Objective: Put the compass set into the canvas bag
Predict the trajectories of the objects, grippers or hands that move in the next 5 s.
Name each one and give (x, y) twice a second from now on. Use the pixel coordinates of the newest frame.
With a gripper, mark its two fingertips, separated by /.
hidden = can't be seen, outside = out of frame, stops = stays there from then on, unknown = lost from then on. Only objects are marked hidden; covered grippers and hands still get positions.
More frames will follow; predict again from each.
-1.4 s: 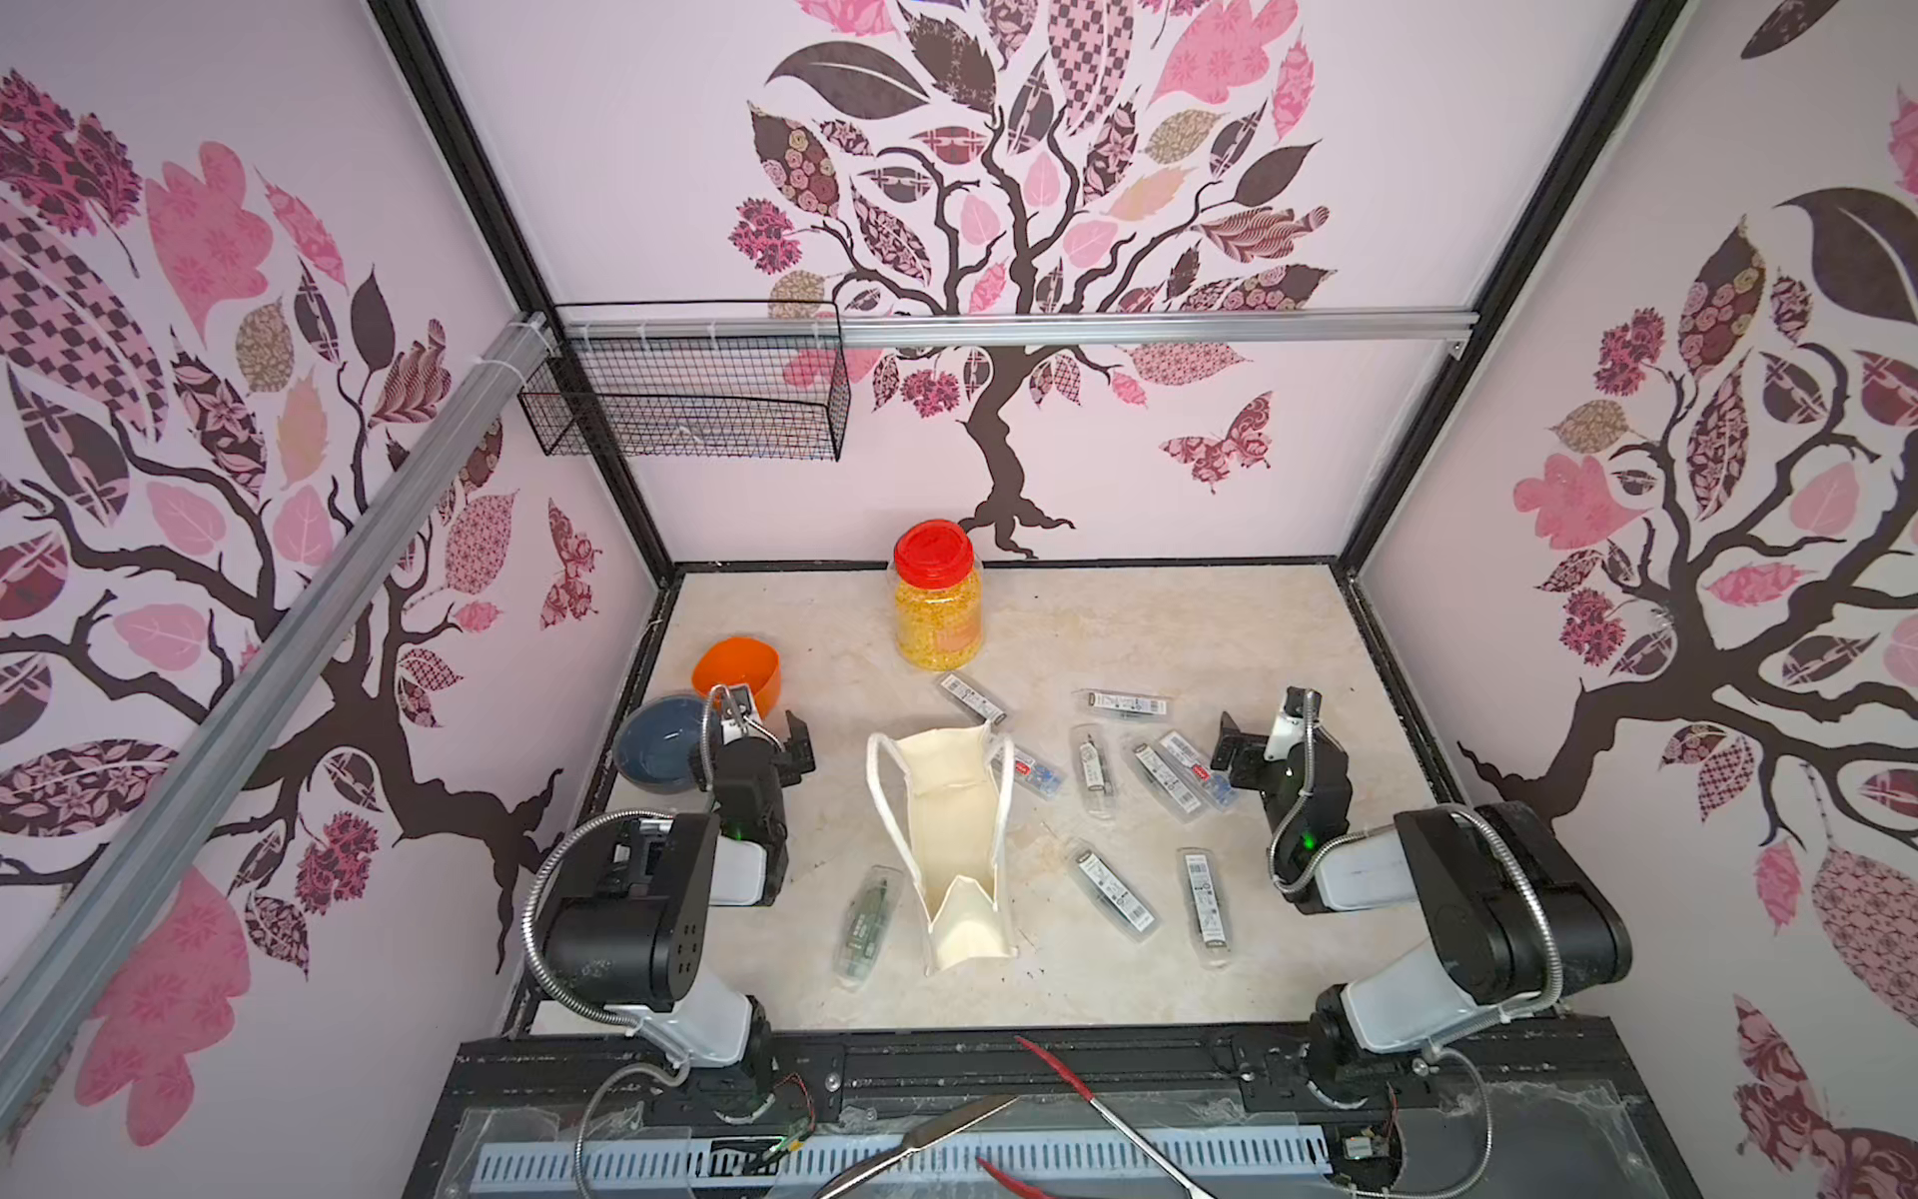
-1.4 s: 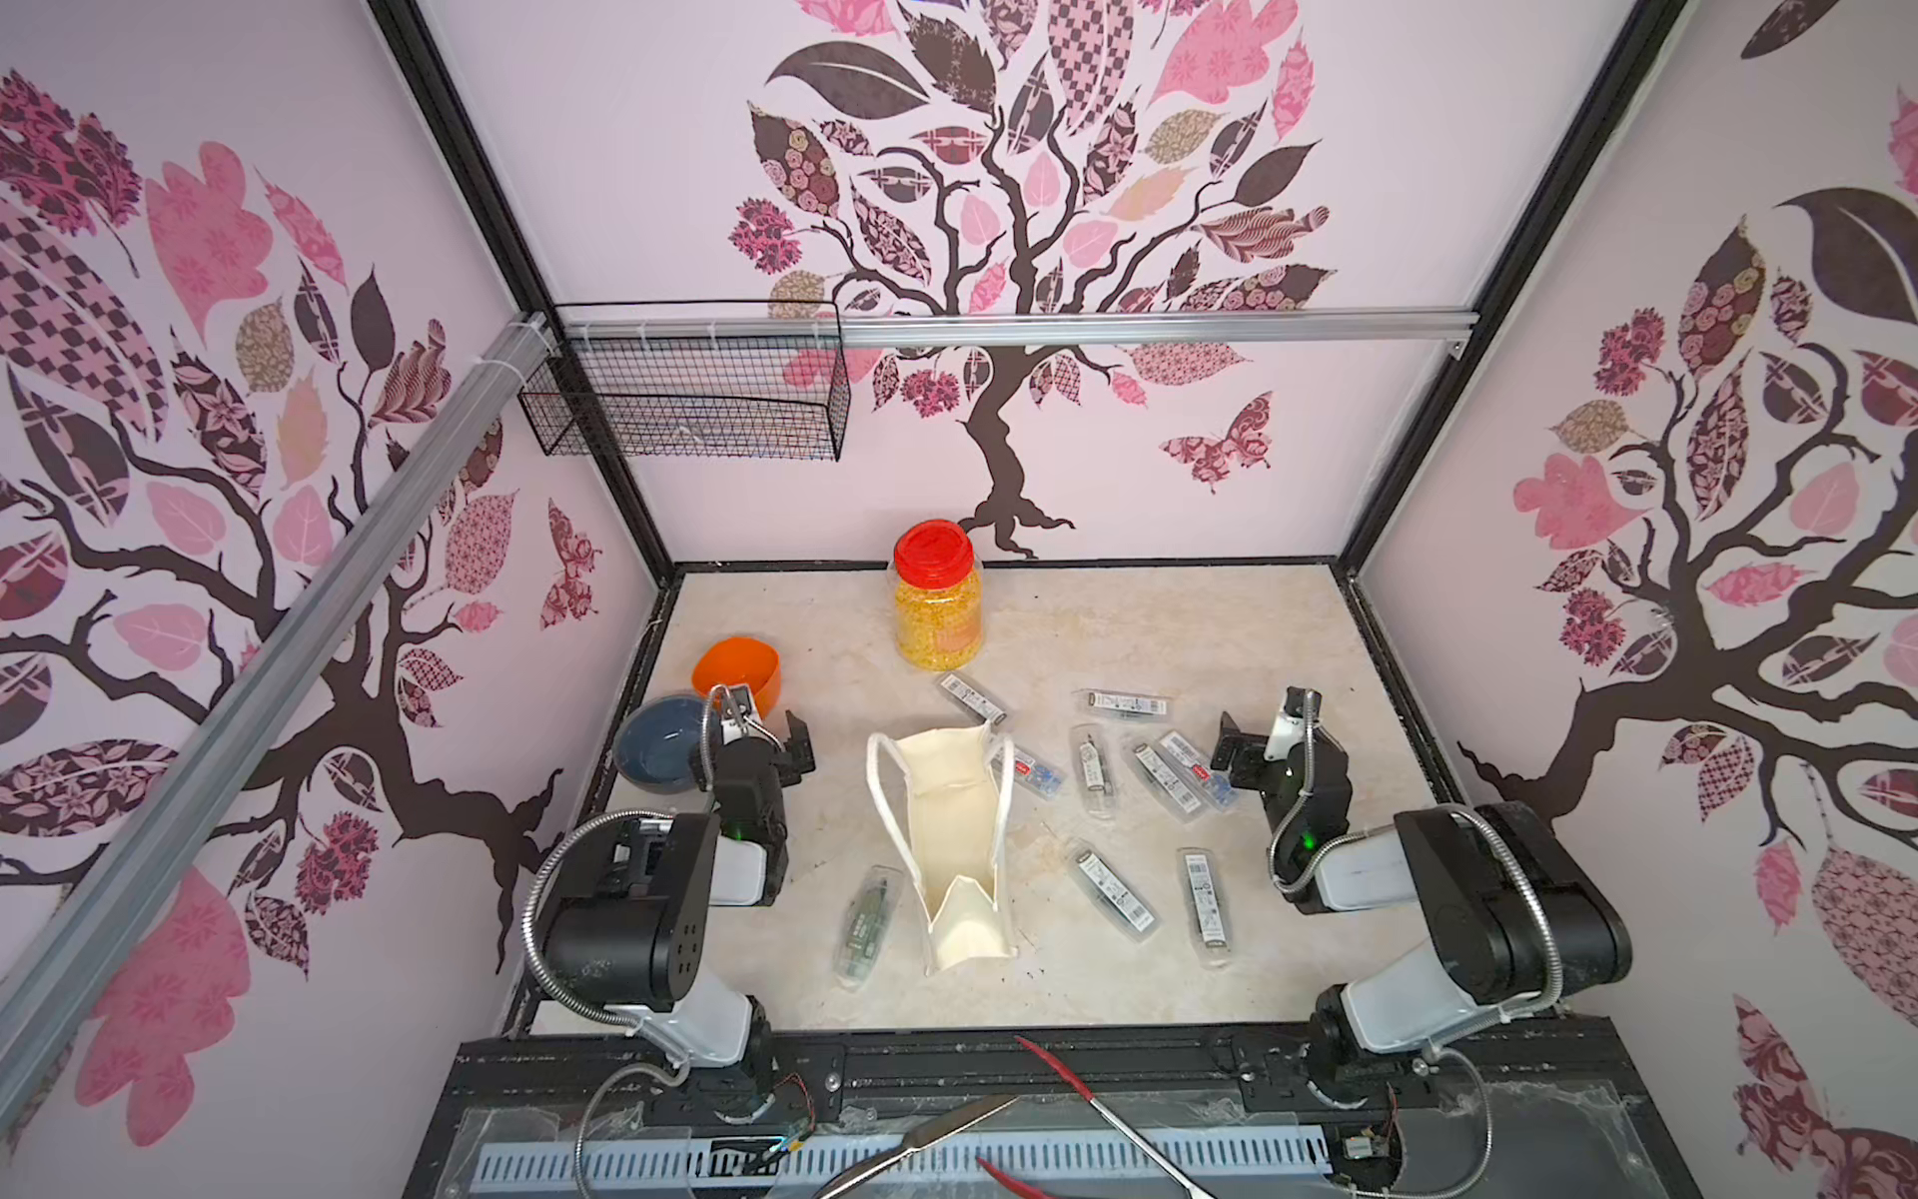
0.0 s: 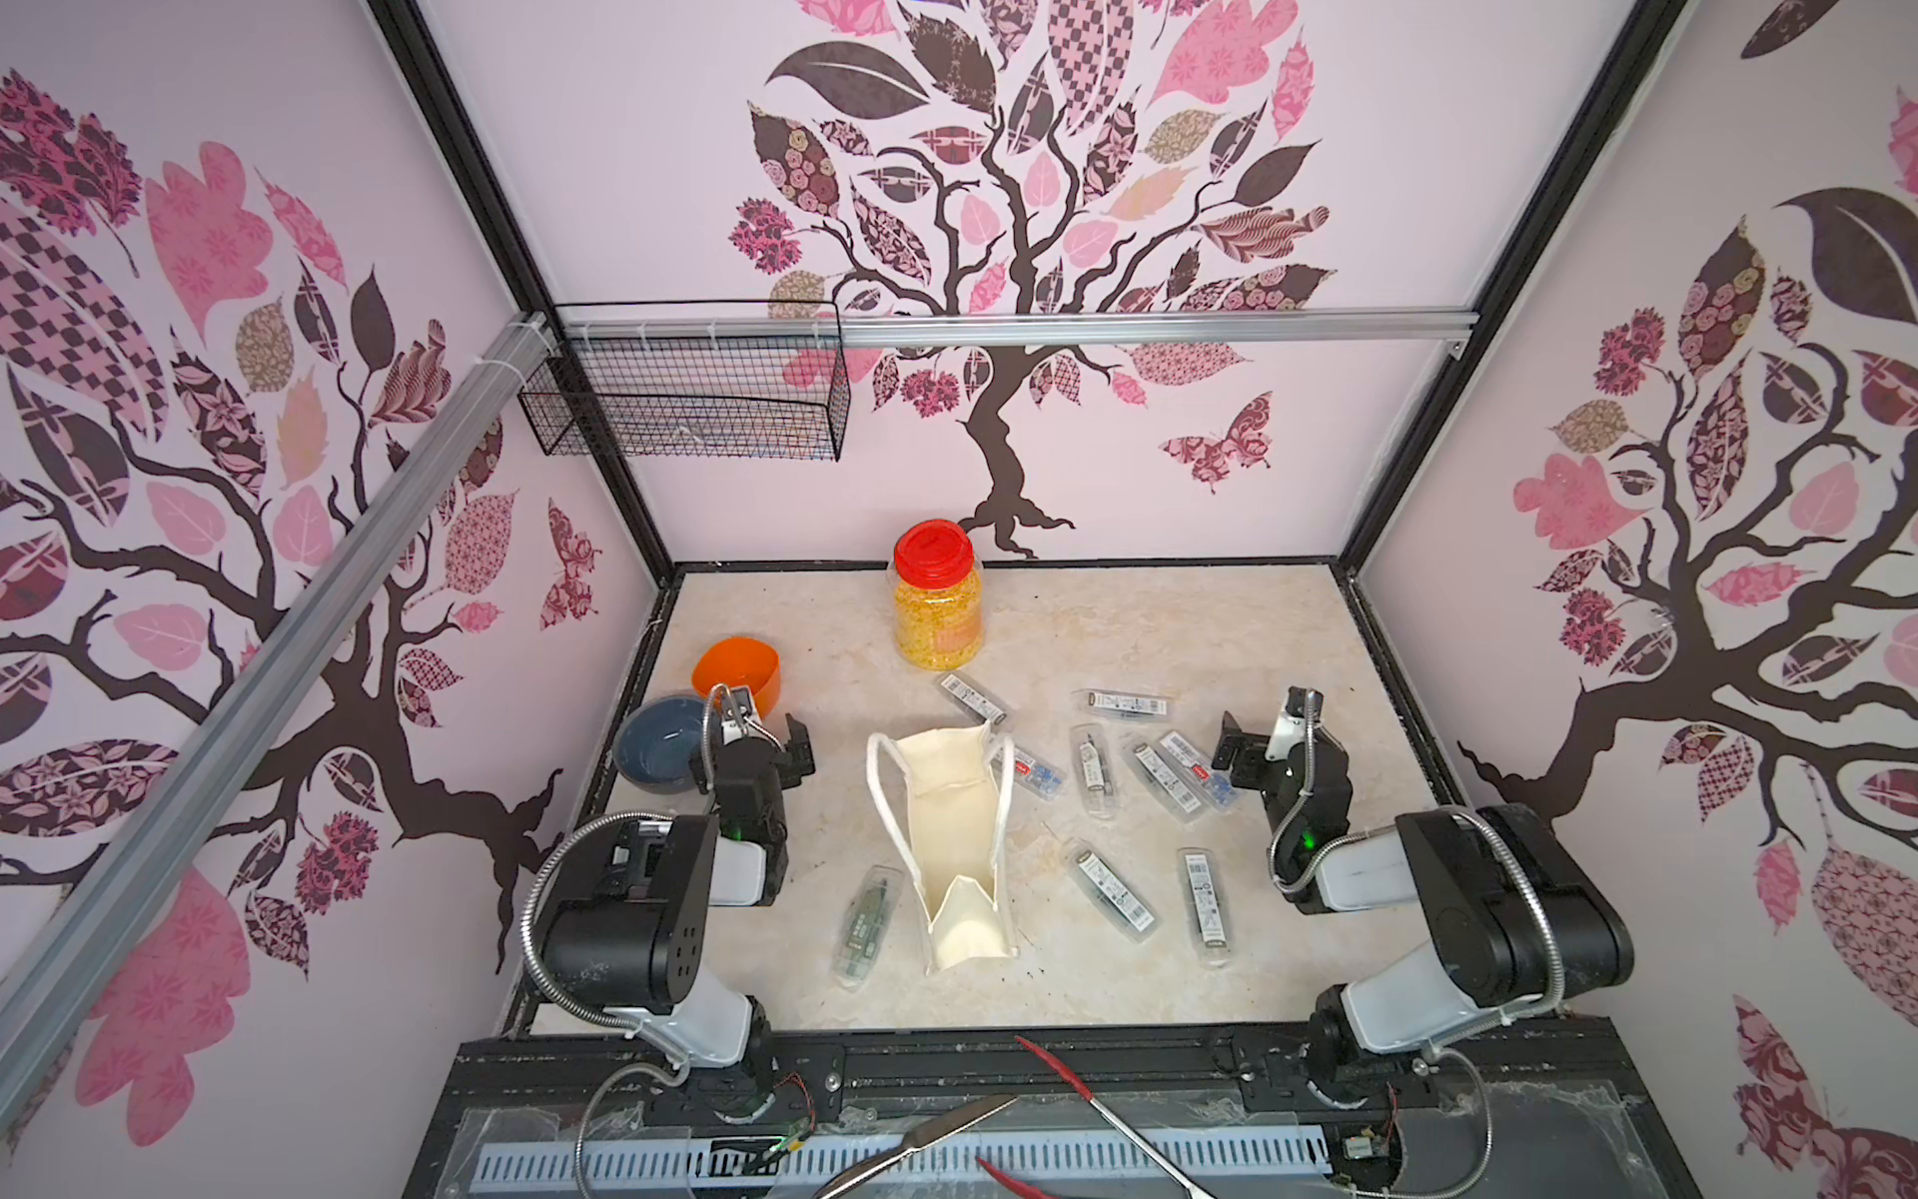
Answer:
cream canvas bag: (950, 839) (950, 839) (950, 839) (950, 839) (950, 839) (950, 839) (950, 839) (950, 839) (945, 824) (907, 774) (898, 762)
robot's left gripper: (715, 735)/(786, 719) (702, 687)/(774, 665) (744, 687)/(811, 659) (762, 663)/(825, 631) (775, 658)/(834, 627) (816, 677)/(871, 657) (827, 704)/(877, 686) (867, 756)/(899, 745) (885, 732)/(887, 731) (833, 697)/(836, 696) (830, 673)/(832, 673)
robot's right gripper: (1227, 715)/(1299, 725) (1235, 656)/(1306, 673) (1168, 648)/(1231, 667) (1120, 648)/(1177, 664) (1088, 687)/(1145, 694) (1063, 721)/(1120, 717) (1049, 744)/(1102, 733) (1052, 747)/(1104, 736) (1054, 747)/(1107, 734) (1055, 746)/(1108, 733) (1036, 750)/(1086, 733)

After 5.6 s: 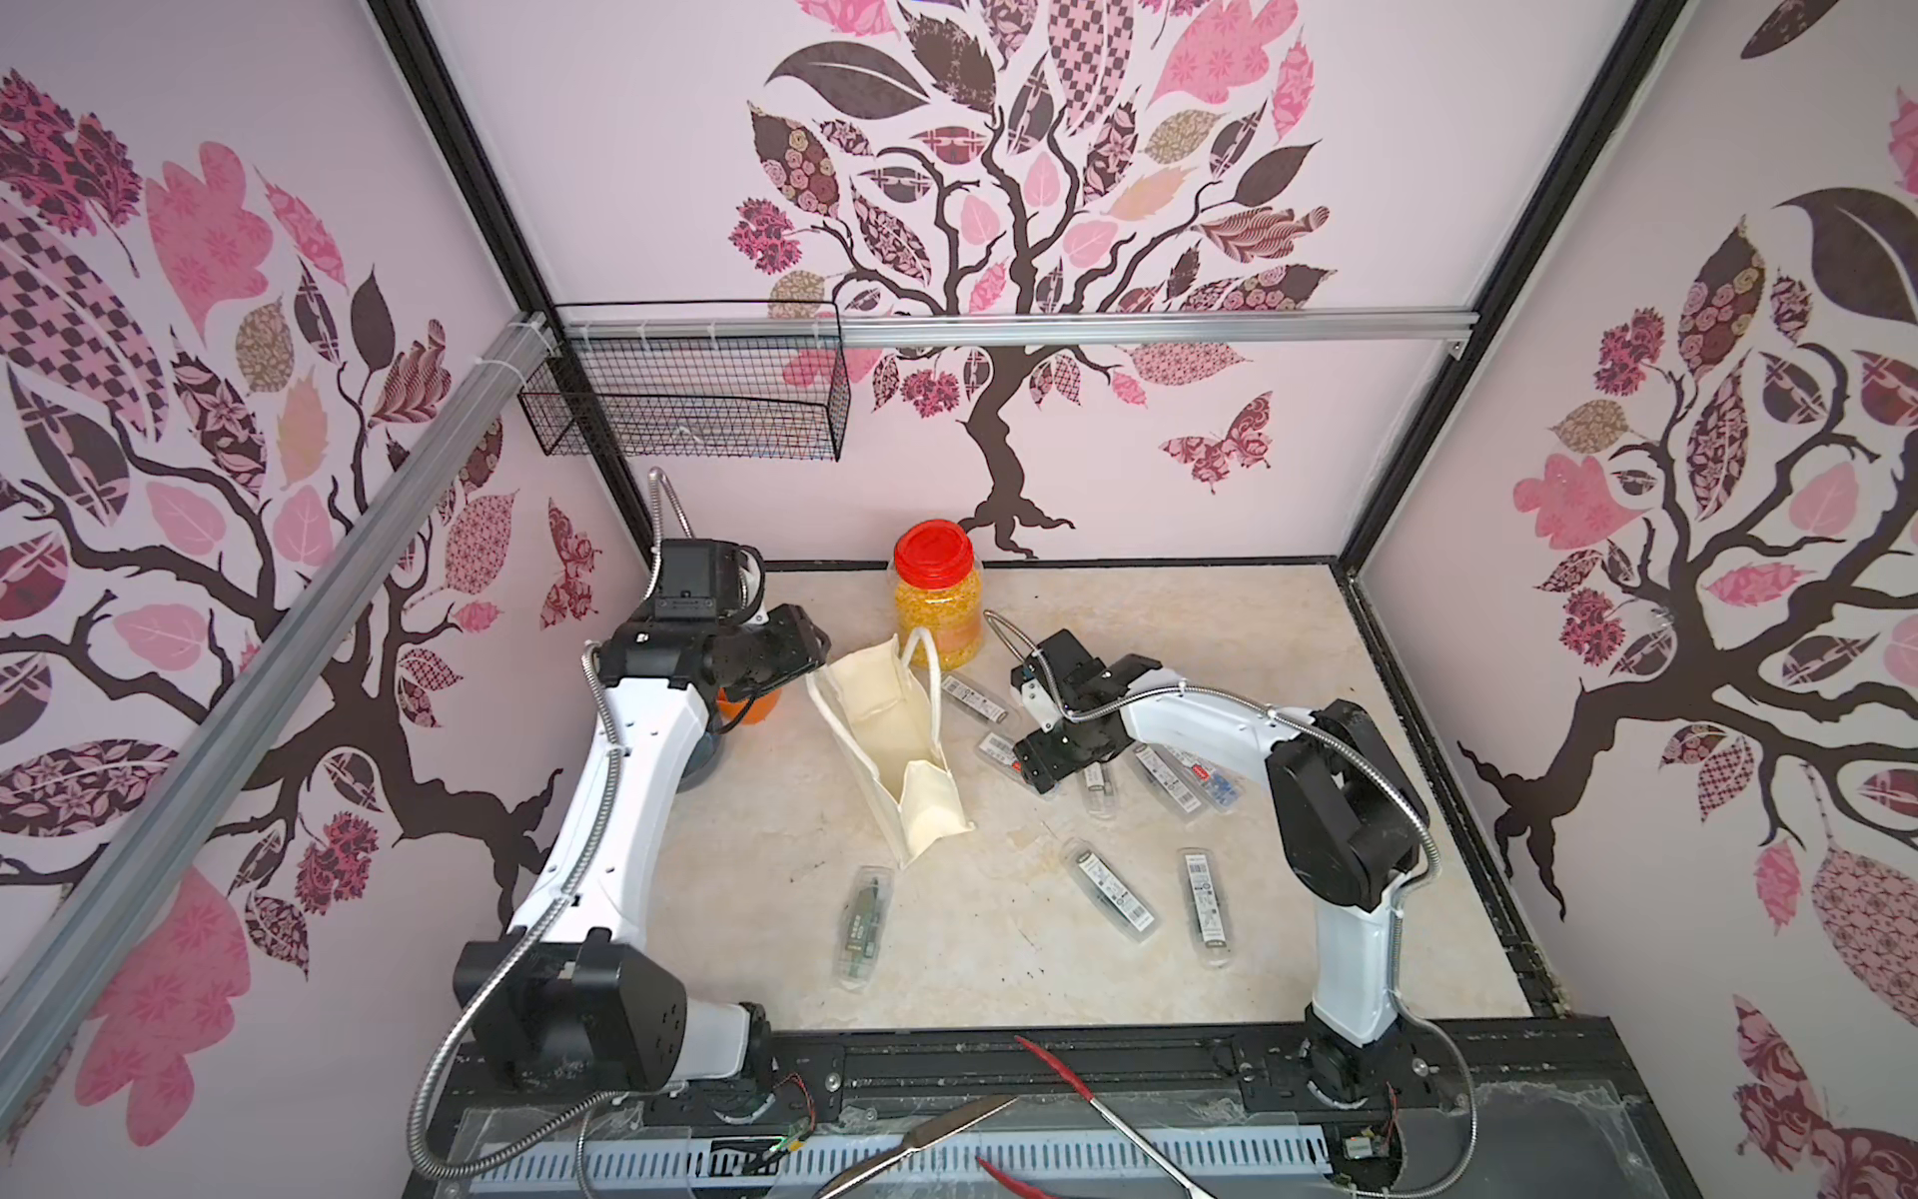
compass case with red and blue contents: (1019, 764) (1019, 764) (1019, 764) (1023, 755) (1033, 737) (1037, 657) (1012, 578) (921, 603) (886, 673) (882, 704) (881, 718)
robot's left gripper: (793, 659)/(826, 641) (701, 686)/(745, 648) (716, 716)/(756, 677) (732, 739)/(769, 700) (738, 749)/(774, 710) (747, 750)/(781, 712) (756, 760)/(788, 722) stops
robot's right gripper: (1024, 779)/(1068, 753) (1022, 793)/(1062, 764) (1022, 788)/(1056, 763) (1028, 782)/(1054, 763) (1039, 782)/(1064, 766) (1036, 706)/(1064, 692) (1014, 610)/(1045, 598) (911, 652)/(940, 636) (885, 716)/(915, 702) (877, 742)/(908, 729) (872, 742)/(903, 731)

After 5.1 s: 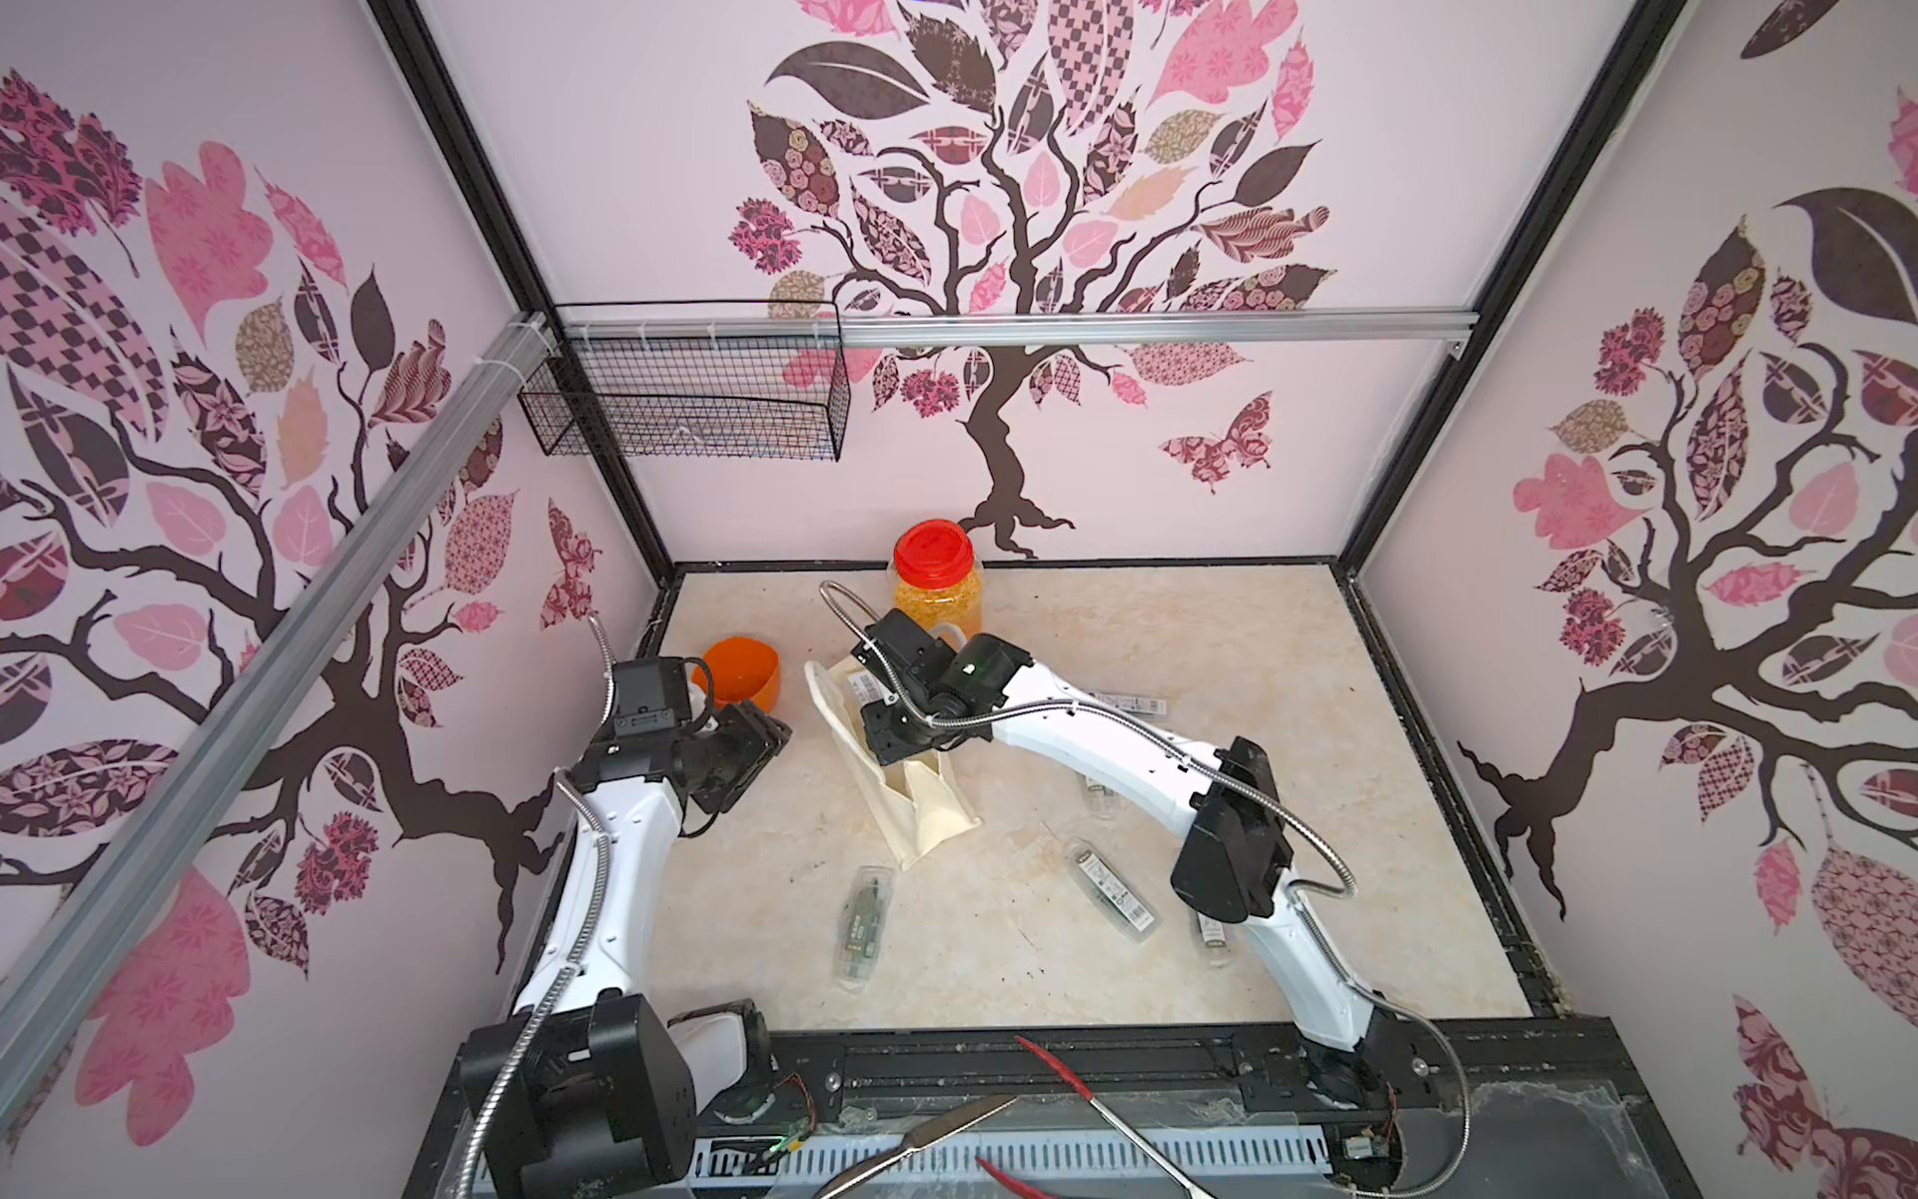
robot's right gripper: (870, 744)/(902, 733) (877, 734)/(909, 723) (873, 731)/(905, 719) (881, 745)/(912, 732) (874, 747)/(924, 725) (882, 653)/(942, 628) (1057, 633)/(1115, 620) (1091, 764)/(1146, 756) (1074, 788)/(1126, 782) stops

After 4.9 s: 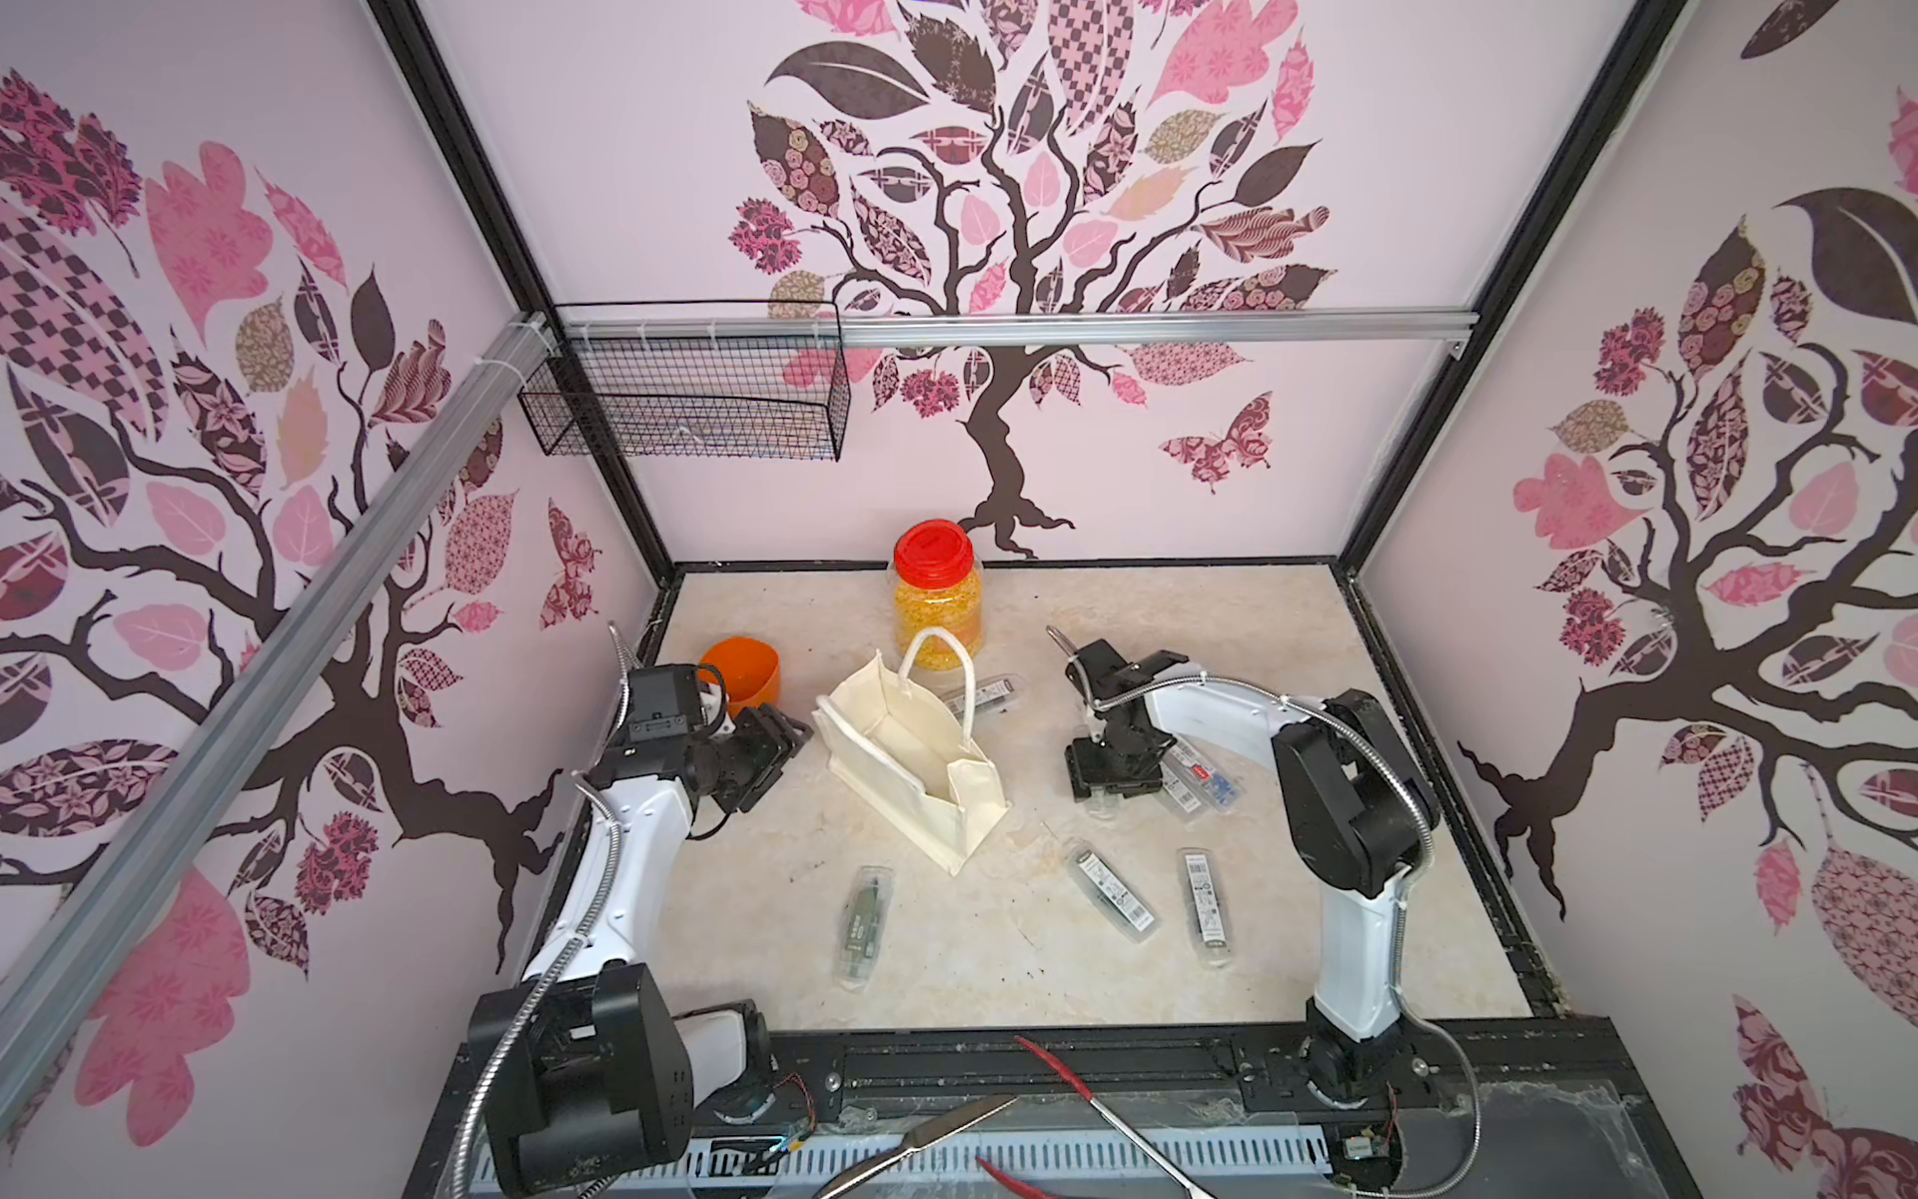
clear compass case: (1094, 770) (1094, 770) (1094, 770) (1094, 770) (1091, 770) (1093, 744) (1097, 644) (959, 641) (905, 686) (900, 714) (904, 739)
robot's right gripper: (1077, 798)/(1124, 795) (1080, 797)/(1125, 793) (1077, 785)/(1117, 779) (1080, 785)/(1113, 780) (1076, 787)/(1108, 780) (1079, 783)/(1111, 776) (1070, 693)/(1104, 686) (953, 676)/(985, 654) (906, 718)/(935, 692) (891, 734)/(918, 709) (910, 772)/(935, 746)

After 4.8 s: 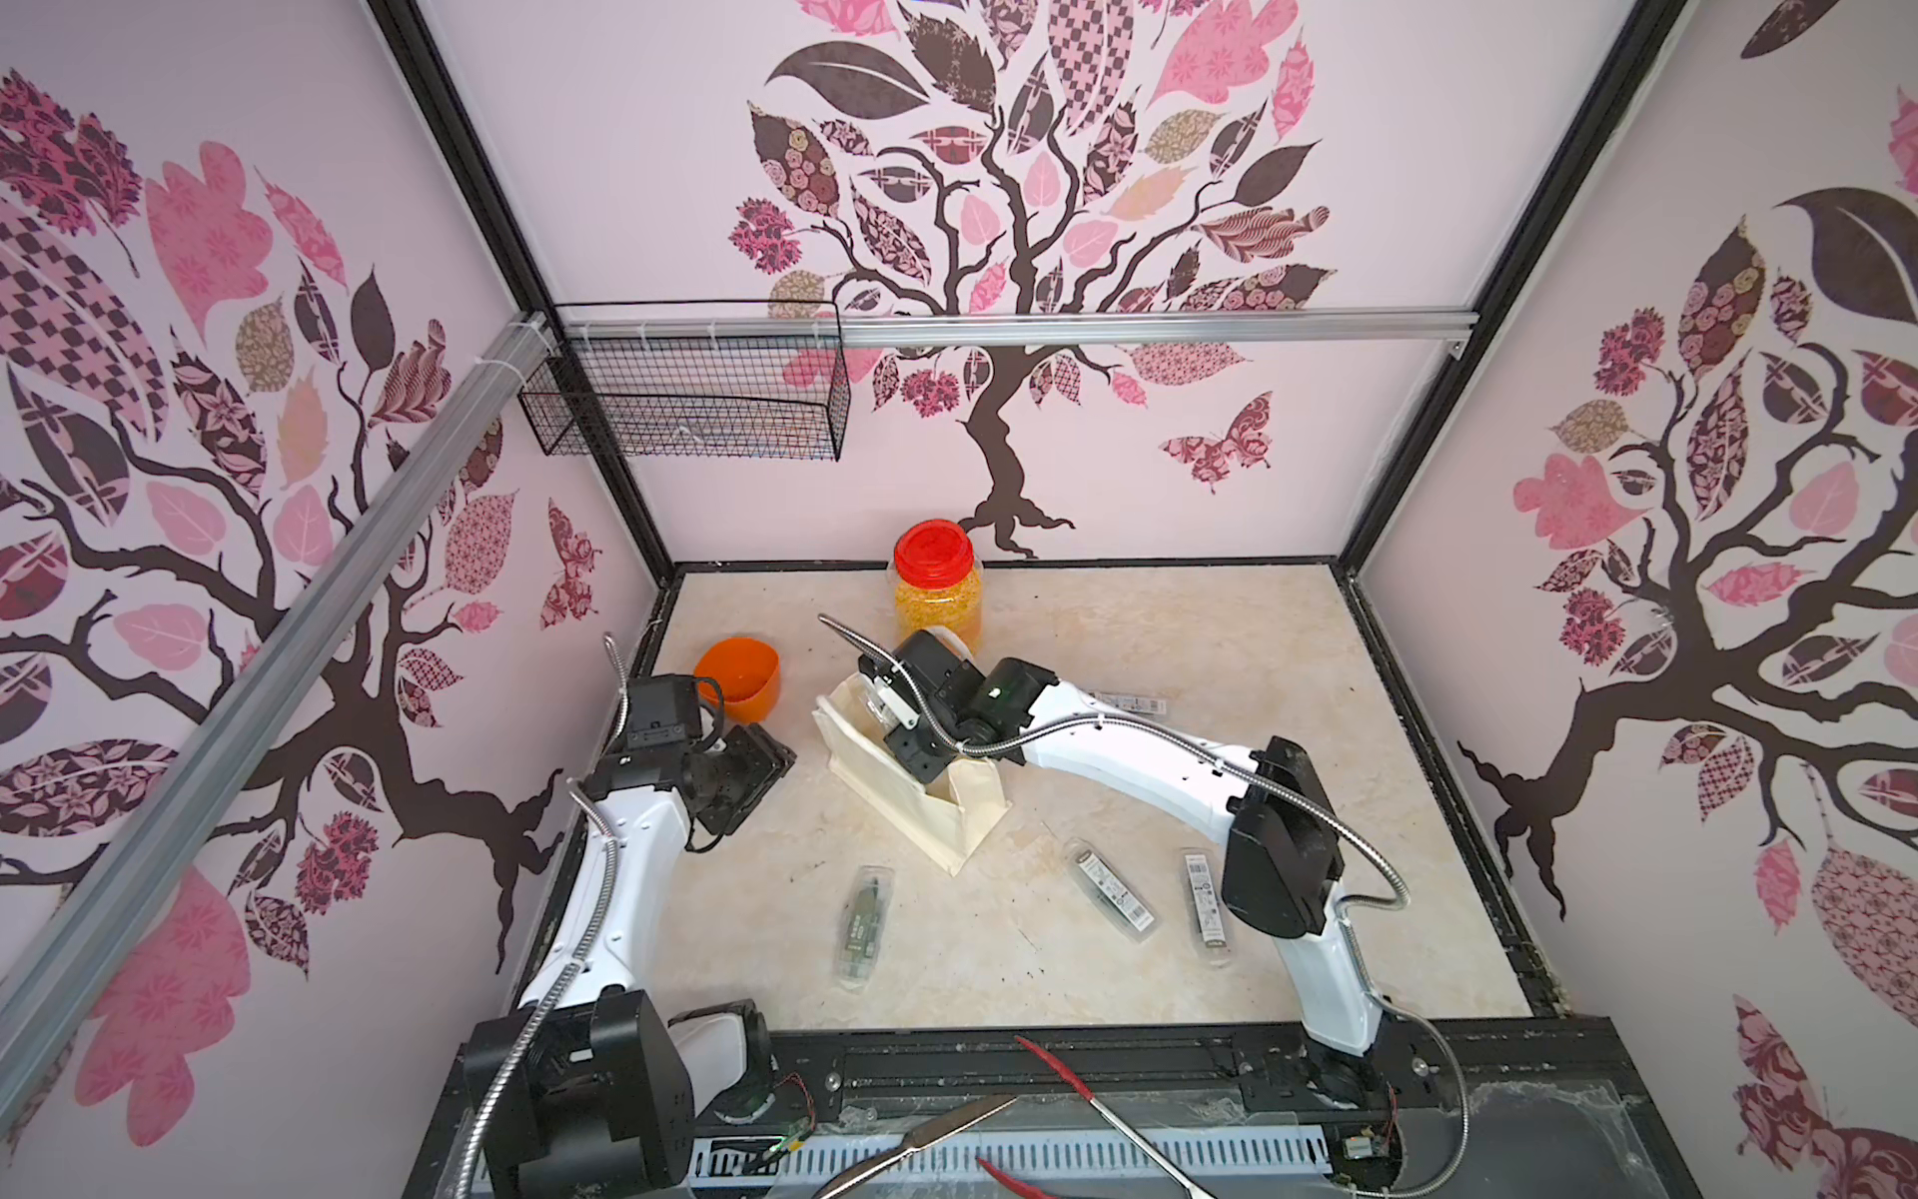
robot's right gripper: (899, 752)/(925, 727) (901, 767)/(930, 738) (893, 751)/(925, 720) (991, 620)/(1037, 599) (1143, 740)/(1197, 737) (1135, 790)/(1191, 787) (1135, 810)/(1190, 807) (1140, 795)/(1194, 786) (1137, 794)/(1189, 784) (1128, 807)/(1180, 799) (1127, 803)/(1177, 795)

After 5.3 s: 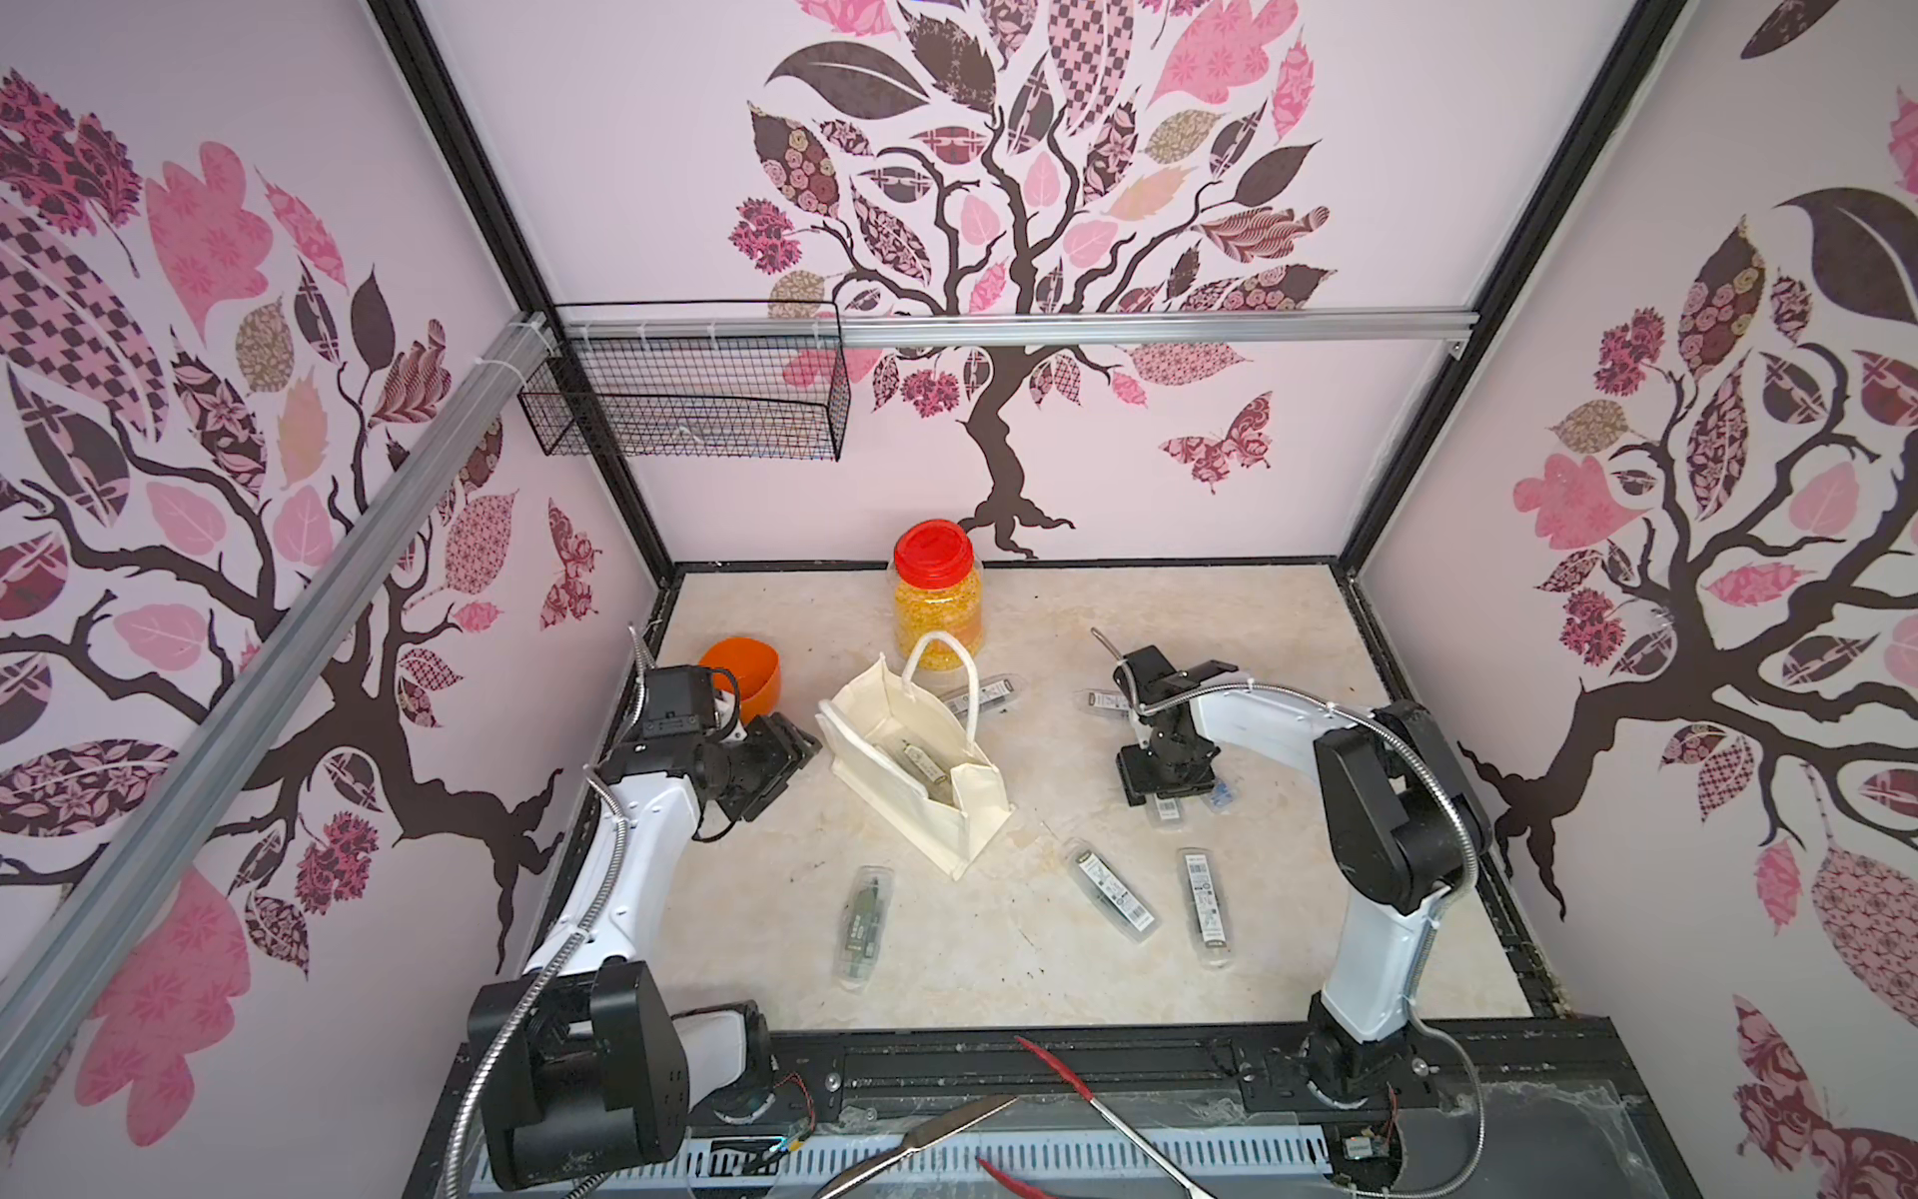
clear compass case: (1157, 779) (1151, 779) (1151, 749) (1094, 638) (954, 635) (901, 704) (896, 722) hidden hidden (914, 770) (914, 770)
robot's right gripper: (1132, 802)/(1176, 795) (1136, 799)/(1171, 794) (1132, 772)/(1166, 768) (1070, 663)/(1105, 653) (907, 687)/(939, 662) (904, 736)/(932, 710) (897, 757)/(923, 731) (902, 786)/(927, 759) (894, 788)/(932, 750) (887, 704)/(937, 664) (1107, 647)/(1167, 635)

